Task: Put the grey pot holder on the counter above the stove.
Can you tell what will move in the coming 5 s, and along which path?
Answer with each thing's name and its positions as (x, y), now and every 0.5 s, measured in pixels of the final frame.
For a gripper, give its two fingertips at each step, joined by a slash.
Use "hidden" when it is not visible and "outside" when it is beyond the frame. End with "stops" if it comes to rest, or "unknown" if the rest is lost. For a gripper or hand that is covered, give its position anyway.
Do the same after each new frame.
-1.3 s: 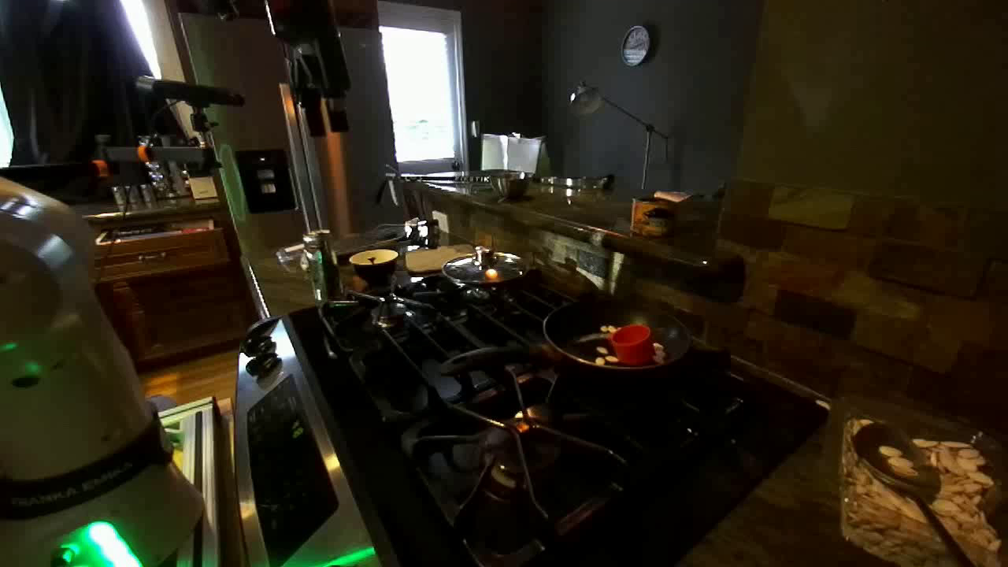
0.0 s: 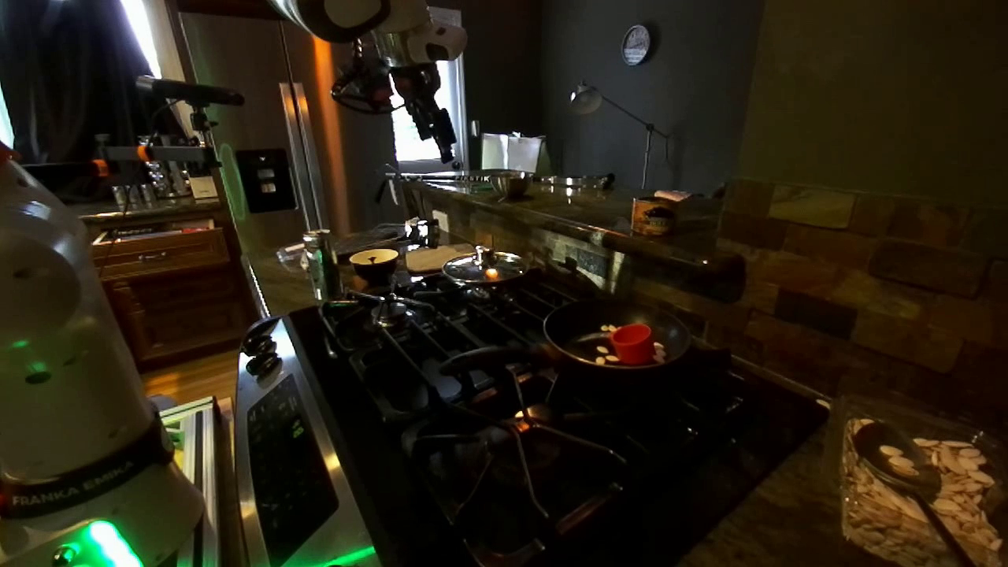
grey pot holder: (438, 257) (438, 257) (438, 257) (438, 257) (438, 257) (438, 257) (438, 257) (439, 255) (441, 247) (438, 224) (428, 199)
gripper: (449, 161)/(428, 141) (456, 194)/(436, 173) (456, 223)/(435, 207) (456, 226)/(435, 211) (456, 251)/(440, 233) (451, 266)/(437, 248) (451, 267)/(445, 259) (455, 263)/(454, 261) (449, 240)/(447, 238) (436, 208)/(434, 206) (427, 181)/(425, 179)

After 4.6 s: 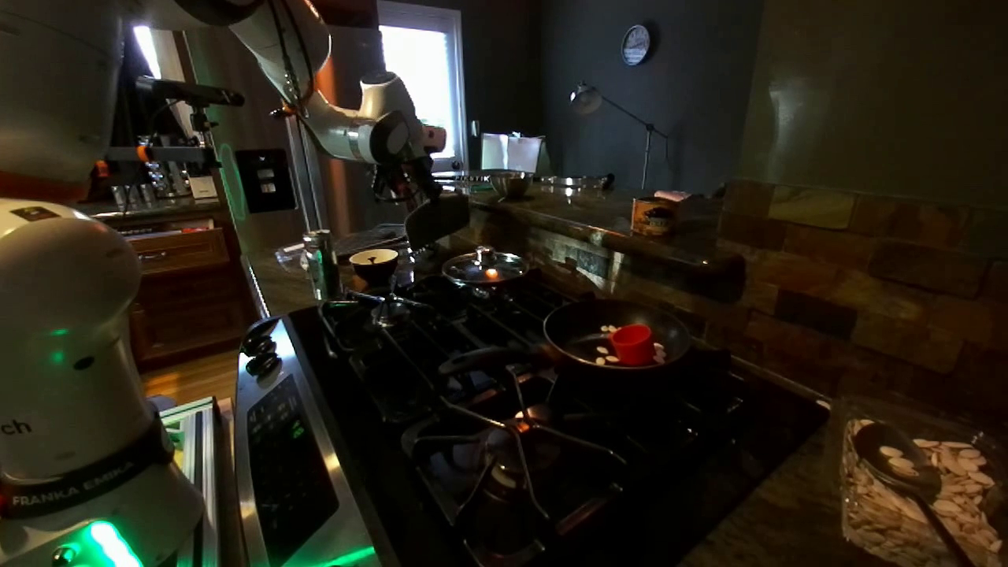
grey pot holder: (438, 219) (426, 194) (449, 155) (507, 135) (534, 128) (569, 163) (577, 175) (585, 188) (594, 201) (602, 208) (599, 209)
gripper: (436, 202)/(434, 200) (423, 176)/(421, 174) (439, 131)/(436, 129) (488, 121)/(485, 119) (512, 109)/(510, 106) (545, 149)/(544, 145) (564, 172)/(565, 167) (568, 173)/(570, 168) (568, 188)/(570, 184) (579, 199)/(581, 194) (554, 200)/(566, 174)

